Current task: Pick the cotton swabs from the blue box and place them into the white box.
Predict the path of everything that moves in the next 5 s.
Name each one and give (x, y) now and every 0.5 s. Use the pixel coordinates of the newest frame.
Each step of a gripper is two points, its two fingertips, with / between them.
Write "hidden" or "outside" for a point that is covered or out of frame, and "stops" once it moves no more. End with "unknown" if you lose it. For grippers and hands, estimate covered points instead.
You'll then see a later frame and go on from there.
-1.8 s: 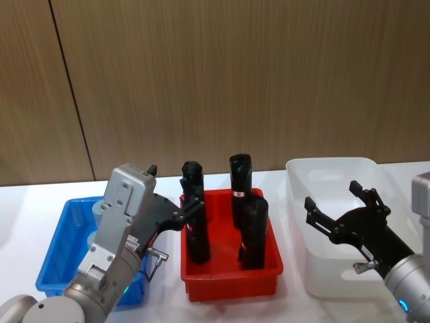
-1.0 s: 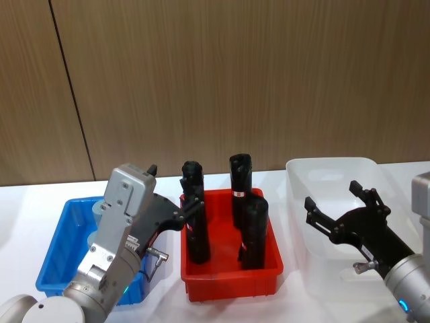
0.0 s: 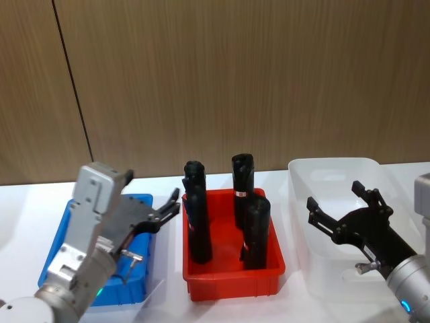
cotton swab jar with blue lid: hidden (103, 253) (103, 253) (103, 253) (103, 253) (103, 253) (103, 253) (103, 243) (103, 232) (105, 220) (122, 219)
robot's left gripper: (128, 178)/(172, 196) (84, 200)/(129, 210) (67, 228)/(111, 233) (69, 235)/(110, 238) (73, 237)/(112, 240) (83, 241)/(120, 244) (90, 241)/(126, 244) (98, 241)/(123, 242) (96, 227)/(121, 229) (96, 208)/(122, 214) (115, 203)/(140, 214)

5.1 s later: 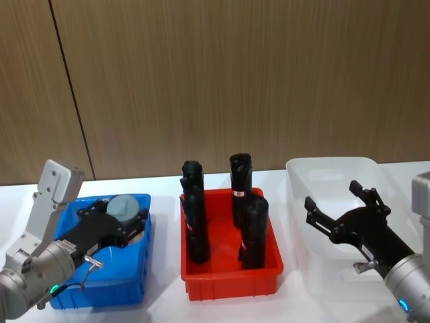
cotton swab jar with blue lid: (126, 219) (150, 223) (178, 231) (193, 233) (197, 233) stops
robot's left gripper: (119, 204)/(144, 216) (144, 207)/(165, 223) (174, 212)/(191, 231) (193, 212)/(206, 233) (197, 211)/(209, 233) stops
robot's right gripper: (309, 199)/(352, 183) (309, 199)/(352, 183) (309, 199)/(352, 183) (309, 199)/(352, 183) (309, 199)/(352, 183) (306, 198)/(349, 182) (286, 200)/(326, 180) (265, 214)/(298, 187) (252, 234)/(277, 202) (241, 247)/(262, 213) (226, 258)/(244, 223)

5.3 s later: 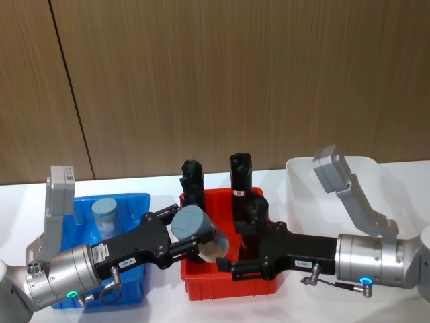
cotton swab jar with blue lid: (200, 233) (200, 233) (200, 233) (201, 233) (200, 231) (197, 228) (207, 221) (227, 211) (270, 191) (311, 173) (319, 190)
robot's right gripper: (218, 261)/(236, 226) (209, 262)/(227, 226) (199, 265)/(218, 228) (194, 262)/(213, 226) (193, 255)/(207, 230) (192, 252)/(205, 228) (198, 247)/(211, 223) (222, 234)/(236, 212) (263, 211)/(278, 193) (303, 189)/(320, 174) (325, 188)/(343, 175)

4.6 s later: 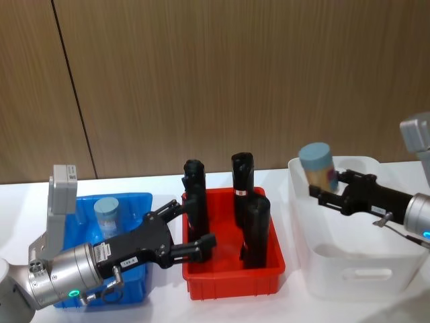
cotton swab jar with blue lid: (319, 170) (319, 194) (320, 218) (320, 228) stops
robot's left gripper: (194, 207)/(212, 240) (194, 207)/(212, 240) (194, 207)/(212, 240) (194, 207)/(212, 240) (194, 206)/(213, 239) (196, 204)/(220, 234) (193, 200)/(223, 228) (186, 194)/(220, 220) (176, 186)/(214, 210) (163, 177)/(205, 198) (155, 172)/(199, 192)
robot's right gripper: (309, 187)/(326, 173) (326, 190)/(344, 177) (323, 198)/(347, 180) (319, 200)/(345, 179) (317, 201)/(343, 180) (306, 204)/(336, 183) (301, 204)/(336, 184) (305, 201)/(345, 183) (309, 199)/(352, 183) stops

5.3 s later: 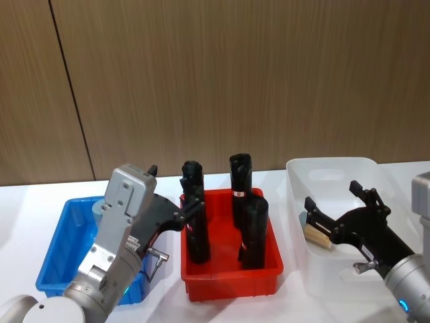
black garbage bag roll: (254, 232) (254, 232) (254, 232) (254, 232) (254, 232) (254, 232) (254, 232) (254, 231) (254, 230) (260, 203) (277, 175)
robot's right gripper: (309, 199)/(352, 183) (301, 204)/(343, 187) (278, 216)/(315, 195) (263, 220)/(296, 197) (251, 223)/(282, 201) (246, 219)/(277, 198) (241, 218)/(271, 198) (242, 215)/(262, 202) (244, 209)/(260, 198) (248, 185)/(265, 174) (268, 146)/(286, 136)

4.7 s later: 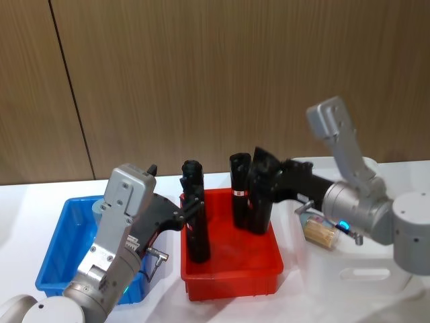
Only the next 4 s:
black garbage bag roll: (262, 192) (287, 164) (314, 142) (331, 172) (342, 200) (343, 215) stops
robot's right gripper: (253, 171)/(270, 160) (279, 133)/(298, 123) (309, 122)/(327, 112) (327, 133)/(346, 125) (330, 144)/(360, 131) (329, 148)/(365, 133) (325, 157)/(362, 142) (318, 172)/(357, 156) (313, 186)/(354, 170)

